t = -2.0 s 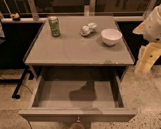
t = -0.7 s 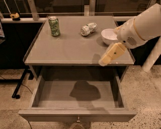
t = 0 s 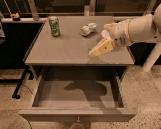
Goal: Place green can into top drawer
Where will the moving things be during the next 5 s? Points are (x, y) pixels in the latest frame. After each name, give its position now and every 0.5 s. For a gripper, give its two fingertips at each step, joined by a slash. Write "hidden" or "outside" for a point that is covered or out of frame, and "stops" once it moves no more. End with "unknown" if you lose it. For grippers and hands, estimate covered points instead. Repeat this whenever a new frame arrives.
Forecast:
robot gripper: (90, 55)/(104, 26) (88, 56)/(102, 28) (81, 57)/(93, 30) (74, 54)/(88, 30) (68, 50)/(84, 29) (69, 48)/(85, 27) (69, 43)/(87, 24) (68, 39)/(85, 21) (64, 37)/(81, 20) (60, 36)/(77, 19) (56, 35)/(72, 18)

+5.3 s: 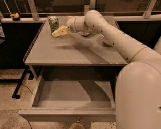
green can: (54, 26) (54, 26) (54, 26) (54, 26) (54, 26) (54, 26) (54, 26) (55, 26) (55, 27) (59, 26) (61, 28)
robot gripper: (53, 35)/(68, 17) (52, 34)/(67, 17) (51, 34)/(65, 18) (49, 33)/(63, 17) (47, 32)/(61, 16) (48, 29)/(58, 18) (49, 28)/(57, 19) (49, 28)/(57, 19) (49, 28)/(57, 20) (53, 28)/(61, 19) (55, 30)/(63, 20)

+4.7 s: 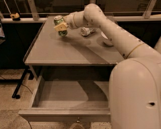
green can: (61, 26) (62, 29) (63, 32) (63, 35) (62, 35) (63, 37) (70, 41) (73, 54) (79, 63) (89, 73) (90, 76)
robot gripper: (55, 28)/(62, 19) (55, 31)/(63, 21) (55, 34)/(64, 24) (55, 37)/(65, 26) (54, 38)/(63, 26) (54, 39)/(65, 28) (61, 43)/(74, 31) (63, 56)/(77, 44) (69, 66)/(84, 53) (79, 75)/(95, 64) (81, 77)/(96, 66)

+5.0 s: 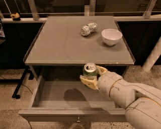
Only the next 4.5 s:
green can: (90, 76) (90, 77) (89, 80) (87, 83) (85, 85) (84, 85) (83, 86) (84, 88) stops
robot gripper: (81, 77)/(96, 66) (81, 78)/(96, 68) (80, 81)/(94, 72) (78, 84)/(92, 74) (77, 87)/(89, 76) (75, 87)/(87, 77) (75, 88)/(87, 78) (76, 89)/(88, 80) stops

